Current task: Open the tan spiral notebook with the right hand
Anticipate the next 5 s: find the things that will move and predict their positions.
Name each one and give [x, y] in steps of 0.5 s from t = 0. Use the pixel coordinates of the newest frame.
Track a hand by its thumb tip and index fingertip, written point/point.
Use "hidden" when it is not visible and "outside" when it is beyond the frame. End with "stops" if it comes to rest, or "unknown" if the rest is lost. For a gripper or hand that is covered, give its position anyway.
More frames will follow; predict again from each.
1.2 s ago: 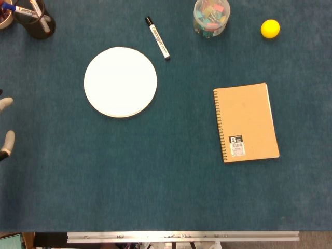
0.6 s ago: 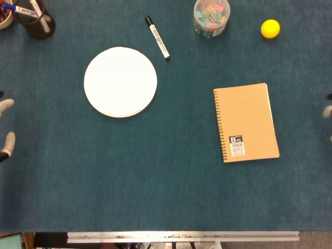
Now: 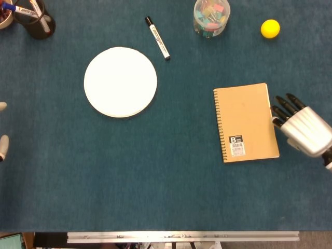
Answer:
tan spiral notebook: [246, 123] [246, 123] [245, 123] [237, 119] [228, 116] [229, 117] [247, 119] [260, 123] [247, 130] [235, 133] [229, 134]
right robot hand: [288, 140]/[273, 119] [273, 132]/[260, 121] [269, 129]/[256, 120] [261, 127]/[251, 119] [253, 124]/[246, 118] [255, 124]/[248, 119] [274, 125]/[267, 118] [261, 128]/[253, 122] [219, 139]/[207, 138] [207, 142]/[182, 140] [201, 138]/[167, 130]

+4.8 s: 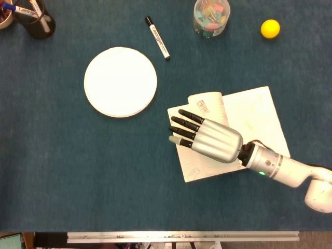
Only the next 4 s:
right robot hand: [203, 143]/[170, 138] [200, 131]/[165, 117] [226, 119]/[197, 94] [257, 121]/[228, 92] [244, 124]/[214, 96] [215, 133]/[185, 110] [227, 131]/[196, 108] [247, 122]/[218, 93] outside

